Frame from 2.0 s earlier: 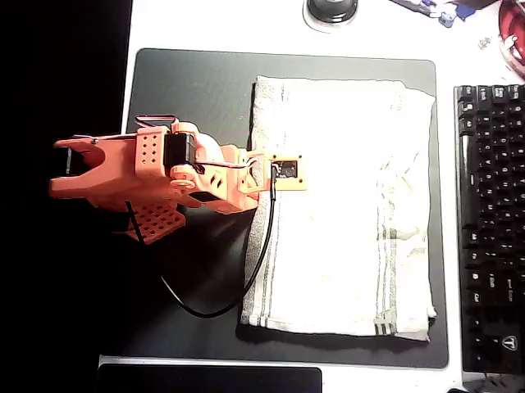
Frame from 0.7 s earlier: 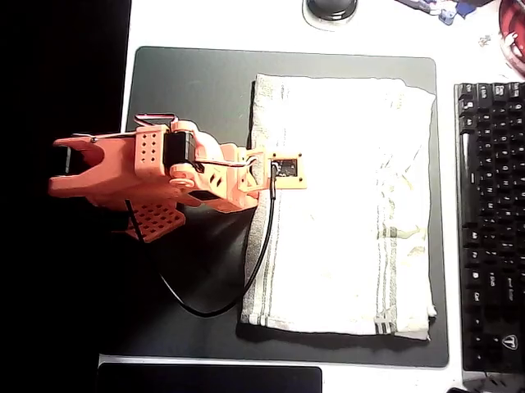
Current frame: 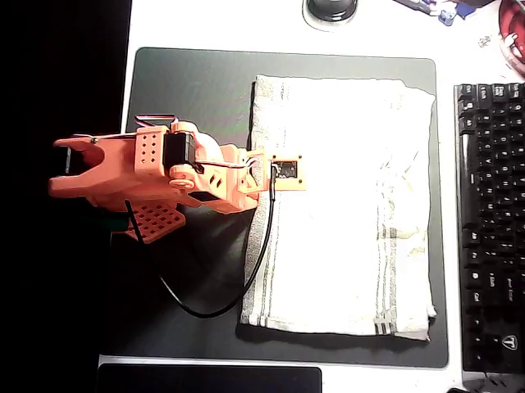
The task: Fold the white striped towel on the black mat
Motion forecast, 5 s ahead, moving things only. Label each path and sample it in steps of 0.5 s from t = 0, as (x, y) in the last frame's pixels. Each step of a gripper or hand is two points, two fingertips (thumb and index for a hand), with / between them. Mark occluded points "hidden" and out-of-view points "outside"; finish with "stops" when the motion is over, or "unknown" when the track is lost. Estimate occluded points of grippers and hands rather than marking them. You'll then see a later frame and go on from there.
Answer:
orange controller arm: hidden hidden hidden hidden hidden hidden (8, 368) (21, 330) (34, 301) (42, 299) (46, 311)
orange robot gripper: (248, 196)/(248, 189) (248, 194)/(248, 188) (248, 194)/(248, 188) (248, 194)/(248, 187) (249, 191)/(249, 185) (256, 177)/(255, 170) (278, 143)/(277, 136) (318, 101)/(317, 93) (332, 90)/(332, 78) (335, 94)/(335, 77) (334, 103)/(336, 82)
human hand: outside outside outside outside outside outside (4, 385)/(22, 361) (27, 348)/(62, 313) (48, 323)/(89, 284) (61, 322)/(102, 285) (70, 334)/(109, 299)

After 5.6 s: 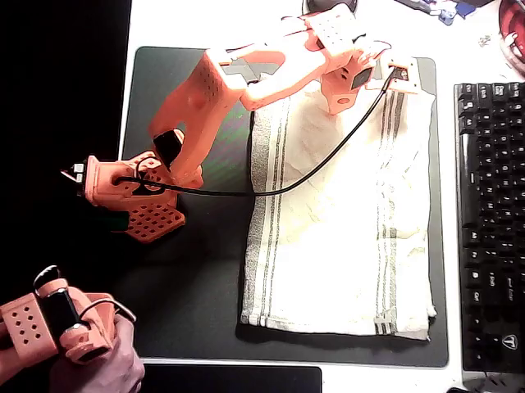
white striped towel: (339, 207) (338, 208) (338, 201) (343, 227) (345, 282) (339, 315) (338, 324) (338, 324) (338, 324) (337, 316) (334, 282)
orange controller arm: (51, 326) (40, 305) (28, 316) hidden hidden hidden hidden hidden hidden hidden hidden
orange robot gripper: (334, 115)/(337, 88) (329, 110)/(331, 99) (331, 109)/(333, 102) (338, 163)/(340, 156) (331, 251)/(333, 244) (310, 322)/(316, 313) (306, 343)/(318, 322) (325, 281)/(331, 262) (325, 280)/(330, 261) (324, 267)/(326, 260) (329, 234)/(331, 225)
human hand: (80, 348)/(117, 316) (65, 327)/(104, 292) (43, 339)/(86, 300) outside outside outside outside outside outside outside outside

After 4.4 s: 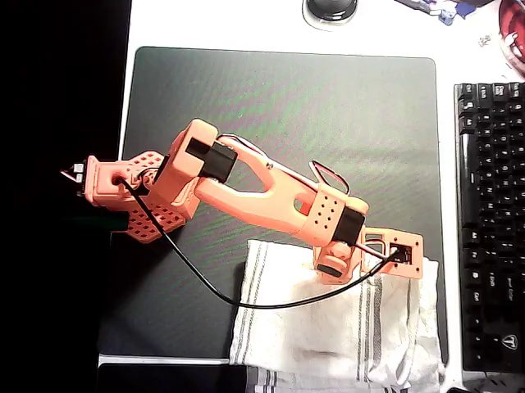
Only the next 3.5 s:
white striped towel: (338, 323) (334, 288) (334, 264) stops
orange robot gripper: (323, 276)/(326, 268) (327, 239)/(329, 231) (328, 214)/(330, 203) (303, 198)/(304, 186) (261, 190)/(261, 181) (256, 193)/(256, 185) (251, 196)/(251, 188) (249, 196)/(249, 189)

